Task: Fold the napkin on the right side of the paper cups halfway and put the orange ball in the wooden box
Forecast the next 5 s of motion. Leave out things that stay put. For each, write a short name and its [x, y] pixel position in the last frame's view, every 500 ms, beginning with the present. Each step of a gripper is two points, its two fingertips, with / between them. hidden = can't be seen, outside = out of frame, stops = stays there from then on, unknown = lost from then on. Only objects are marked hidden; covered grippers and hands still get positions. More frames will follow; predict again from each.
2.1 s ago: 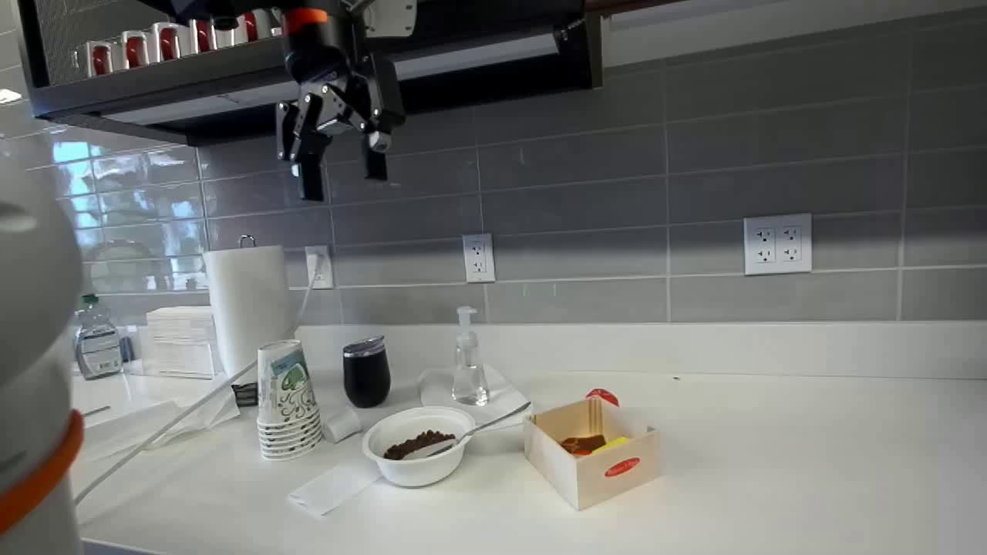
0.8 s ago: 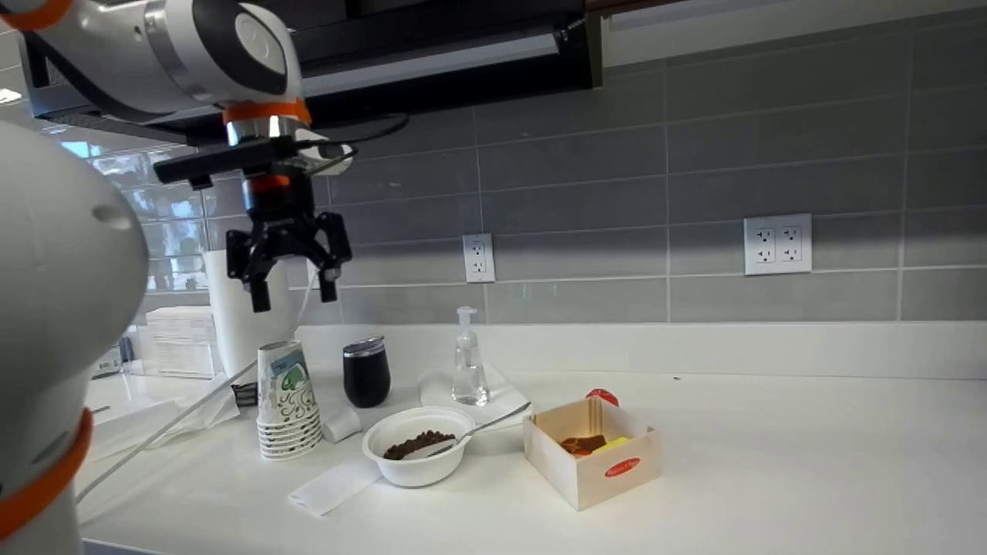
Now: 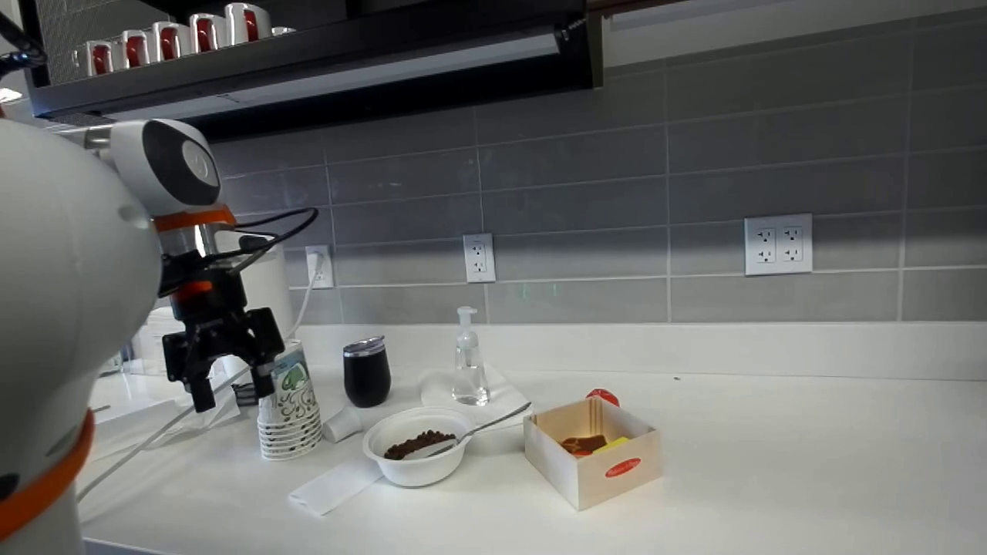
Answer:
white paper napkin: [355, 473] [355, 473] [355, 473] [355, 473] [355, 473] [355, 473] [331, 486] [283, 502] [240, 491] [231, 478] [233, 492]
gripper: [268, 395]/[210, 410] [280, 426]/[229, 442] [314, 451]/[265, 466] [320, 486]/[276, 498] [306, 500]/[292, 503] [306, 498]/[302, 499] [293, 507]/[289, 508] [208, 524]/[203, 524] [167, 456]/[161, 456] [181, 433]/[176, 431] [174, 459]/[169, 457]

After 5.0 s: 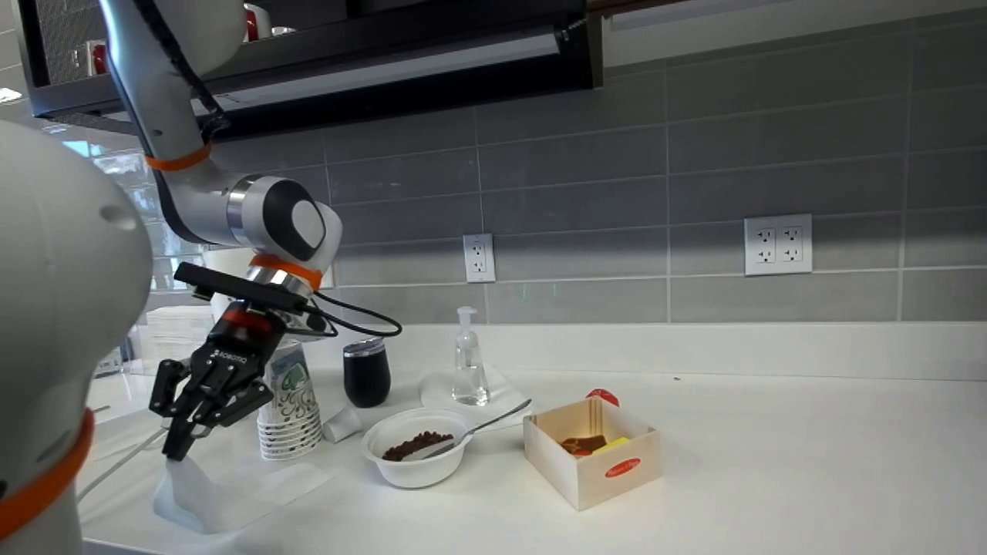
white paper napkin: [233, 492] [253, 482] [273, 473] [291, 464] [299, 459] [294, 462] [288, 464] [288, 465] [285, 469] [279, 475] [276, 476]
gripper: [174, 459]/[169, 457] [230, 458]/[225, 458] [261, 444]/[256, 444] [305, 426]/[301, 427] [313, 424]/[309, 425] [308, 438]/[304, 440] [301, 449]/[297, 451] [306, 449]/[302, 450] [297, 465]/[293, 467] [289, 478]/[285, 480] [293, 477]/[286, 479]

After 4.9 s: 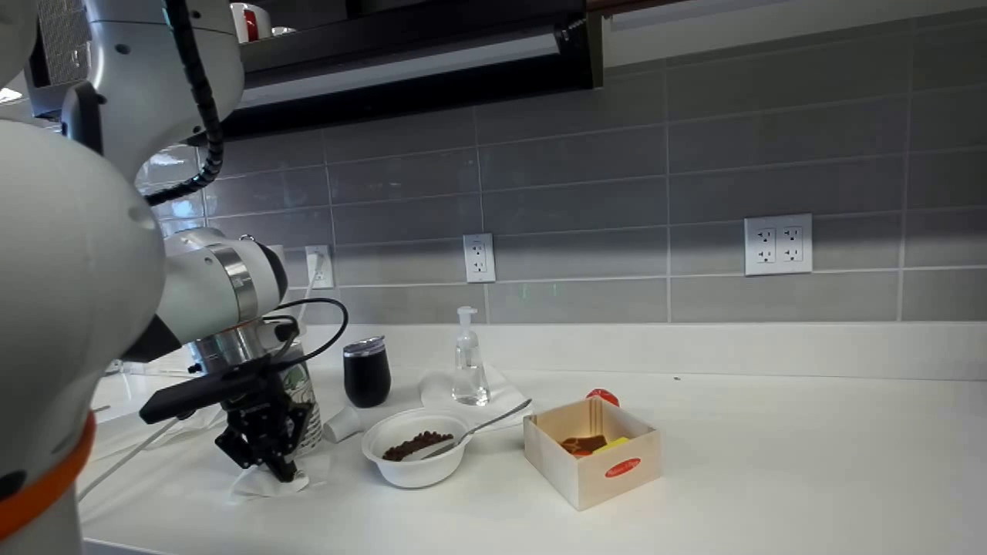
white paper napkin: [278, 476] [273, 475] [268, 475] [264, 469] [259, 464] [245, 469] [229, 477] stops
gripper: [290, 478]/[286, 479] [315, 464]/[284, 475] [330, 451]/[274, 470] [339, 416]/[287, 434] [344, 392]/[294, 411] [364, 385]/[316, 403] [425, 340]/[378, 354] [525, 309]/[472, 321] [566, 339]/[509, 347] [570, 347]/[515, 351] [599, 352]/[543, 354]

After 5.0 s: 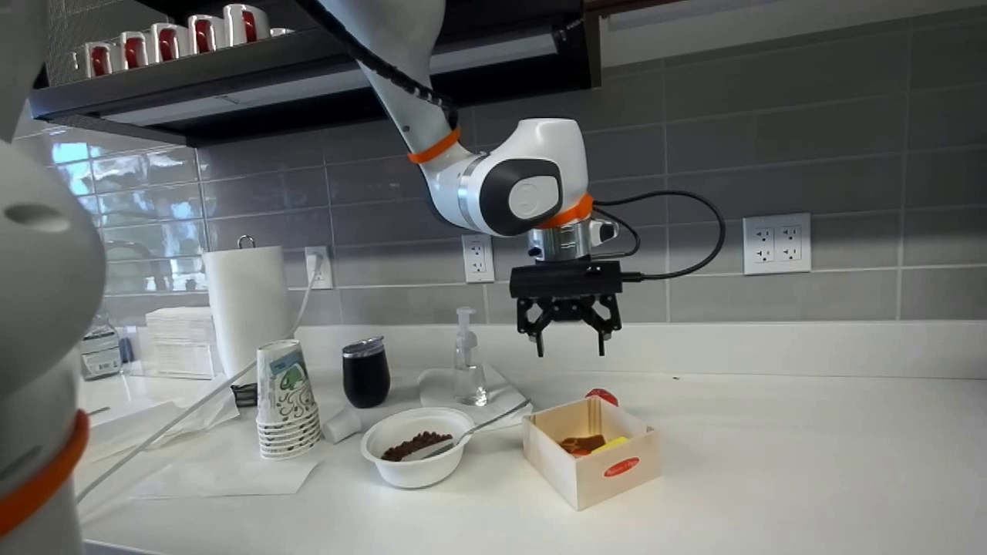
gripper: [599, 352]/[543, 354] [594, 360]/[539, 361] [611, 374]/[555, 372] [623, 372]/[570, 369] [627, 387]/[576, 380] [624, 404]/[579, 395] [612, 406]/[596, 403] [614, 399]/[608, 398] [623, 393]/[589, 388] [624, 397]/[574, 389] [612, 409]/[579, 402]

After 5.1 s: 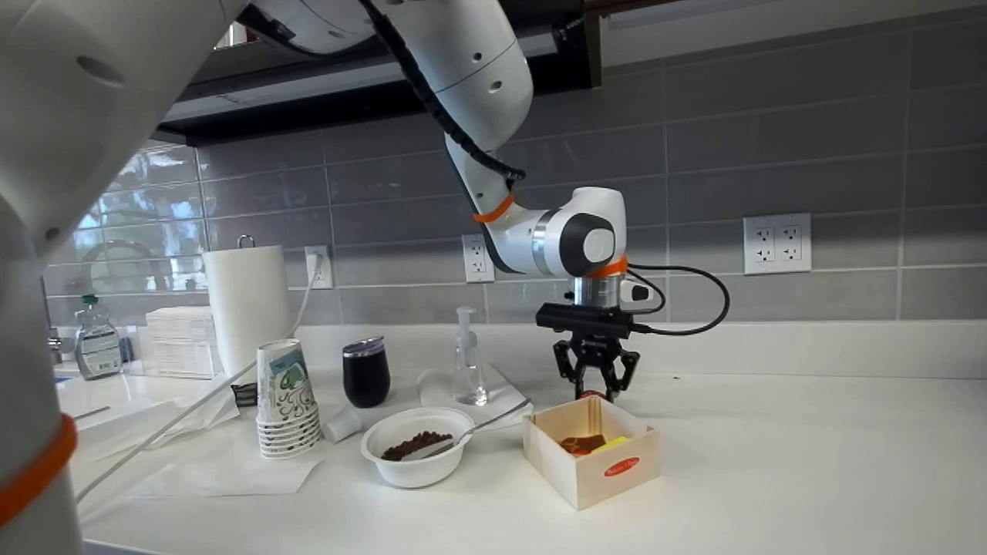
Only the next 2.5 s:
orange ball: [594, 405] [593, 402] [591, 385] [585, 368] [575, 406] [566, 436]
gripper: [610, 410]/[582, 404] [605, 408]/[587, 405] [604, 385]/[586, 382] [596, 361]/[578, 359] [582, 391]/[562, 386] [590, 401]/[553, 392]

